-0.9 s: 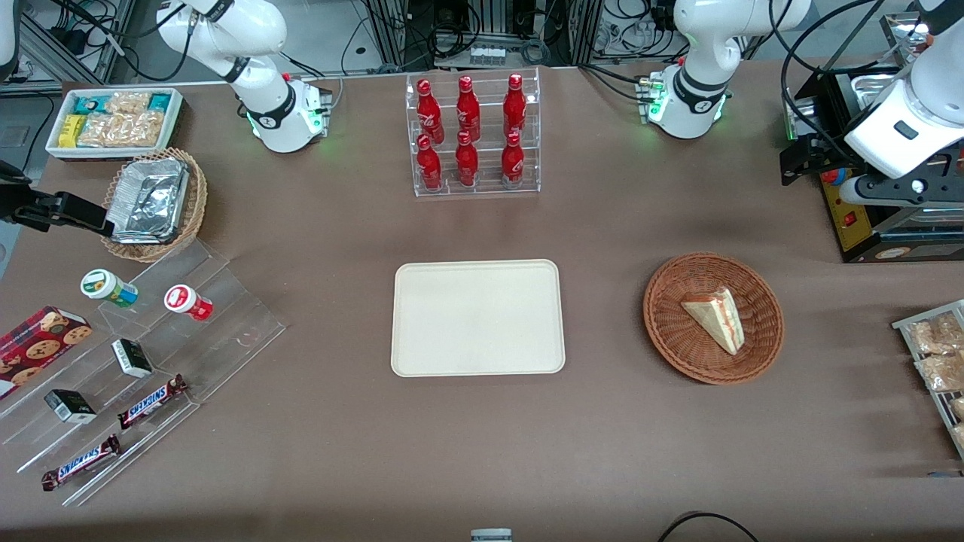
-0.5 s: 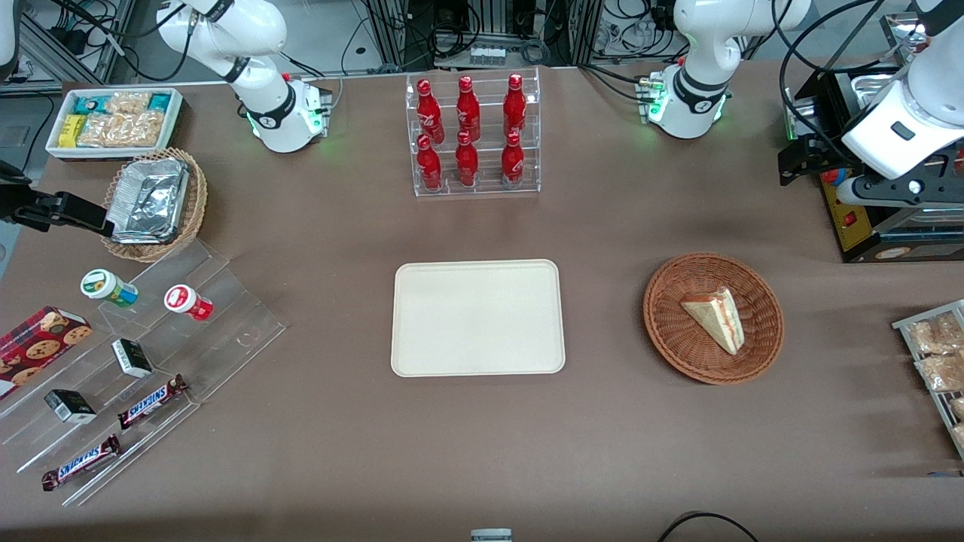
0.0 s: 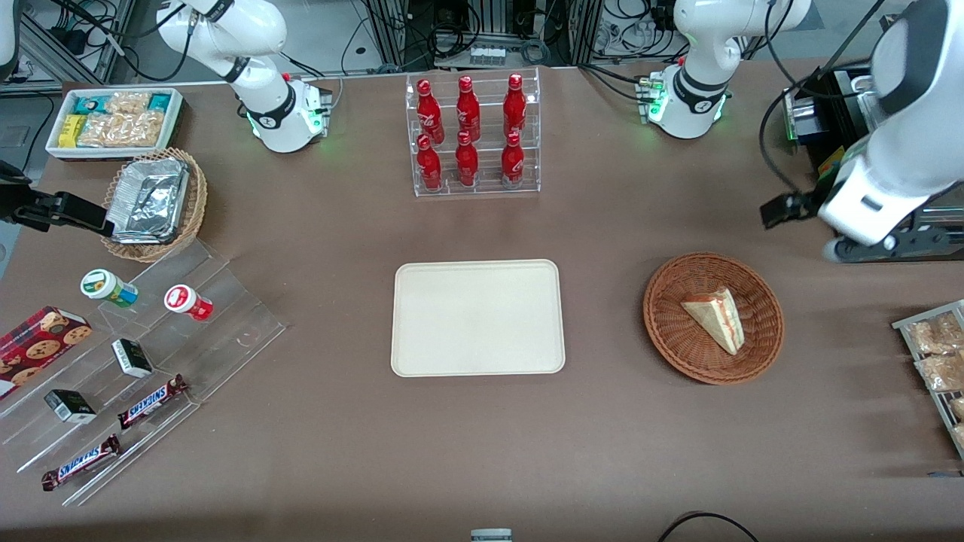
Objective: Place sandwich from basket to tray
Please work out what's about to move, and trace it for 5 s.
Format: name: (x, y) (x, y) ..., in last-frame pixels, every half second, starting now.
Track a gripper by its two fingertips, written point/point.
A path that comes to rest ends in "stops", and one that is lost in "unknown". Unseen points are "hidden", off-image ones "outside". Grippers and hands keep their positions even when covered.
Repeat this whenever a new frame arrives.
triangular wrapped sandwich: (717, 319) (717, 319) (717, 319) (717, 319) (718, 321) (718, 322) (690, 314) (636, 299) (584, 292) (534, 301) (485, 309)
gripper: (769, 223)/(827, 215) (732, 282)/(773, 259) (713, 295)/(745, 271) (715, 306)/(743, 281) (710, 310)/(737, 285) (706, 315)/(725, 295) (716, 304)/(726, 295) (676, 263)/(685, 260) (548, 255)/(557, 254) (472, 278)/(480, 277) (471, 295)/(479, 294)

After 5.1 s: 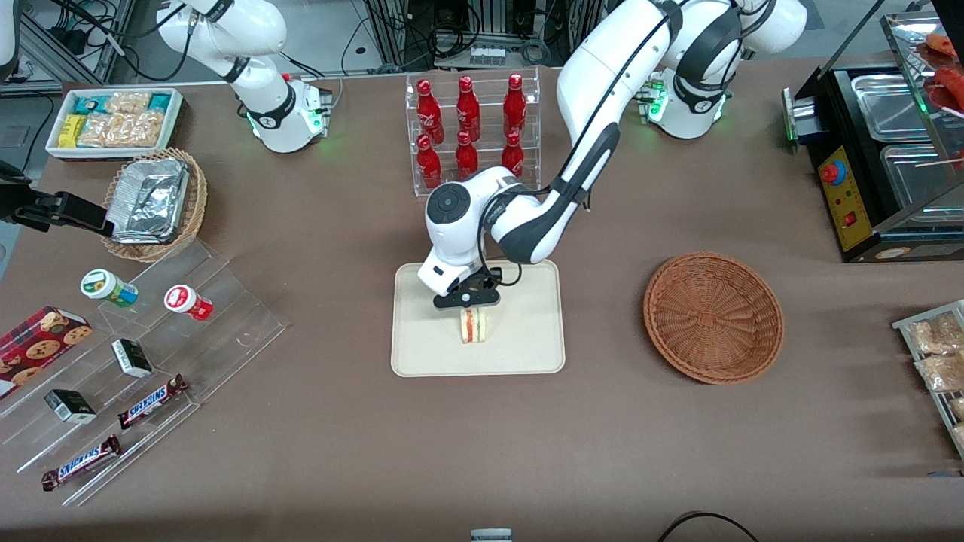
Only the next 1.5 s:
gripper: (466, 296)/(481, 294) (478, 285)/(523, 273) (596, 263)/(648, 243) (721, 241)/(779, 229)

